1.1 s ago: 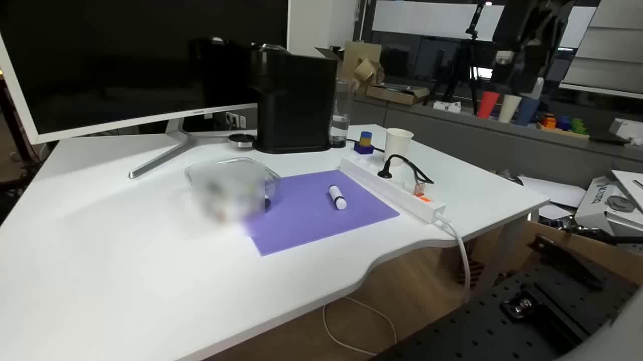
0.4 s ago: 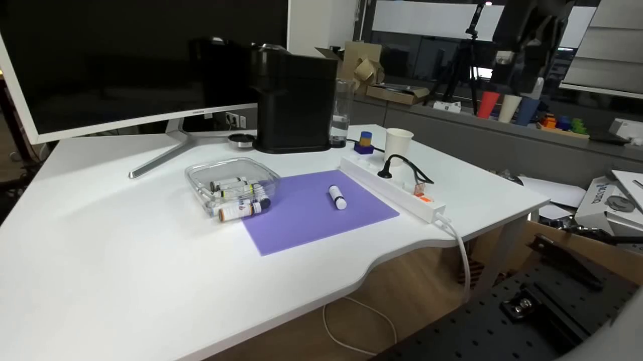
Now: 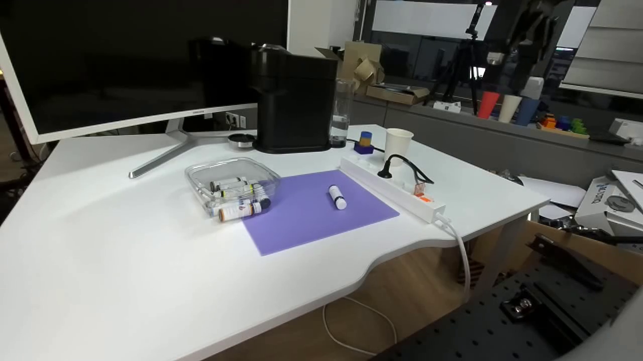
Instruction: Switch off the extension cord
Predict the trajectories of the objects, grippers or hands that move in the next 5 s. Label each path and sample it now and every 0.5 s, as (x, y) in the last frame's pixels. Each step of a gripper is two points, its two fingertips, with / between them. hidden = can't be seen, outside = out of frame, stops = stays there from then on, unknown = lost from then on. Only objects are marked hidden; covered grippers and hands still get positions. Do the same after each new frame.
gripper: (513, 87)/(490, 83) (495, 94)/(470, 96) (475, 109)/(452, 116) (453, 143)/(442, 148) (431, 165)/(431, 165) (427, 174)/(426, 174) (428, 176)/(428, 176) (436, 183)/(436, 183) (433, 188)/(433, 188) (424, 193)/(424, 193) (423, 194)/(423, 194)

